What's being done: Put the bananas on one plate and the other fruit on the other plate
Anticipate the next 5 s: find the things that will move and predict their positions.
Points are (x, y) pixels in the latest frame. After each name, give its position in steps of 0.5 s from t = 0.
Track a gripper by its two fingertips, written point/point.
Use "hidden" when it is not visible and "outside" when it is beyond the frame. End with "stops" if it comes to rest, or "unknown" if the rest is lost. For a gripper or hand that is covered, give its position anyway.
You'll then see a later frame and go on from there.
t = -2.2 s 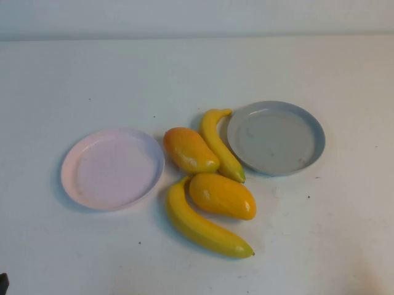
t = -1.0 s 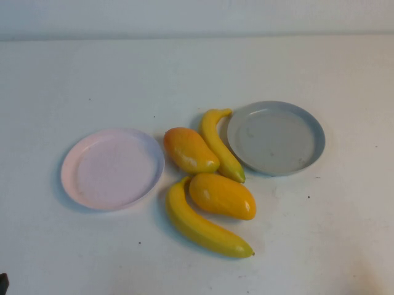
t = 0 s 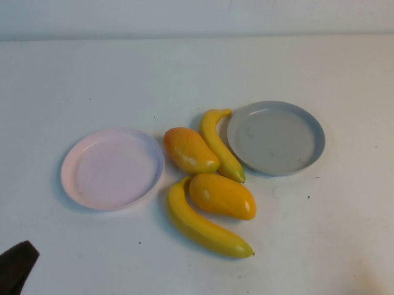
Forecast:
yellow mango: (222, 196) (222, 196) (222, 196) (222, 196) (222, 196) (221, 200) (178, 185) (124, 166) (93, 157) (95, 163) (98, 170)
robot's left gripper: (27, 250)/(27, 250) (74, 222)/(74, 222) (175, 175)/(175, 175) (221, 194)/(218, 204) (234, 178)/(223, 217) (234, 184)/(223, 221) (235, 173)/(227, 203) (116, 118)/(142, 128) (87, 158)/(114, 165) (77, 153)/(113, 160) (169, 120)/(207, 119)

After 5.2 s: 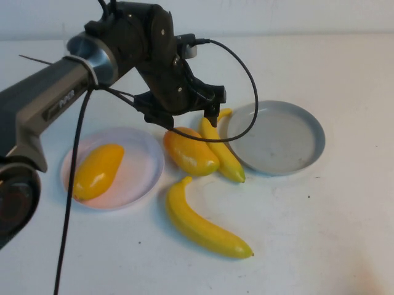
red-tinged mango: (190, 151) (191, 151) (190, 151) (183, 137) (143, 153) (124, 172) (131, 173) (133, 175) stops
robot's left gripper: (175, 125)/(212, 121) (168, 143)/(205, 140) (175, 145)/(206, 145) (177, 126)/(208, 131) (125, 129)/(157, 138) (114, 155)/(146, 164) (110, 145)/(148, 156) (84, 167)/(86, 167) (11, 226)/(11, 226) outside outside

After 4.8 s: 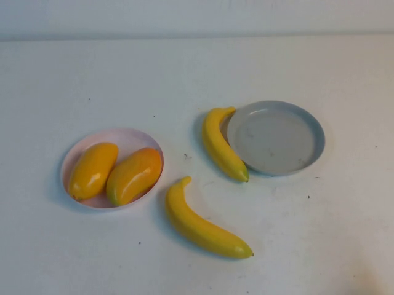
large banana: (202, 225) (202, 225) (202, 225) (202, 225) (202, 225) (202, 225) (202, 225) (202, 225) (203, 225) (221, 190) (257, 133)
robot's right gripper: outside outside outside outside outside outside (328, 210)/(328, 210) (209, 243)/(223, 221) (198, 253)/(209, 226) (201, 236)/(209, 218) (254, 143)/(269, 138)

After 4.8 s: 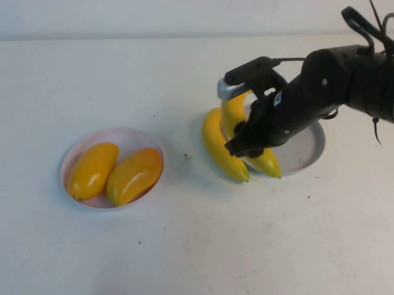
large banana: (246, 136) (274, 128) (274, 130) (274, 132) (273, 133) (270, 133) (266, 134) (262, 135) (258, 136) (253, 139) (250, 140)
small banana: (222, 144) (222, 144) (222, 144) (222, 144) (221, 145) (220, 145) (216, 146) (212, 147) (208, 148) (201, 150) (198, 151)
grey plate: (276, 138) (276, 138) (276, 138) (276, 138) (275, 138) (272, 138) (268, 138) (263, 139) (259, 140) (253, 143) (251, 144)
robot's right gripper: (236, 152)/(251, 144) (263, 141)/(278, 137) (254, 142)/(277, 134) (199, 135)/(216, 121) (205, 139)/(224, 127) (203, 144)/(222, 133) (199, 140)/(217, 130) (199, 156)/(218, 146) (194, 155)/(214, 145) (193, 166)/(212, 156) (183, 156)/(203, 146)

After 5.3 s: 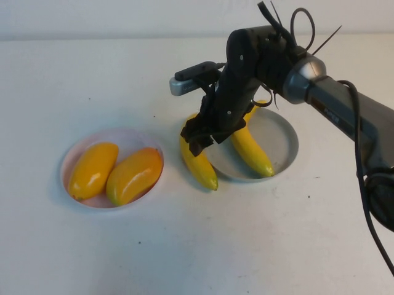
large banana: (249, 141) (259, 137) (269, 134) (279, 130) stops
small banana: (197, 151) (197, 151) (197, 151) (198, 151) (198, 151) (198, 151) (195, 152) (193, 152) (210, 118) (236, 122) (246, 138)
robot's right gripper: (195, 151)/(215, 141) (232, 131)/(251, 125) (226, 147)/(244, 142) (237, 140)/(255, 136) (184, 147)/(203, 141) (187, 154)/(205, 147) (183, 162)/(201, 155) (182, 169)/(201, 162) (184, 136)/(201, 130) (238, 143)/(255, 139) (233, 147)/(257, 141)

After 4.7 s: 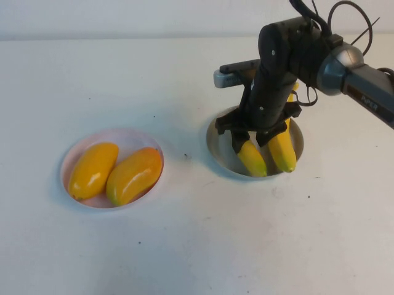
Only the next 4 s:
robot's right gripper: (237, 148)/(257, 144) (234, 137)/(251, 132) (340, 191)/(340, 191) outside outside outside outside stops

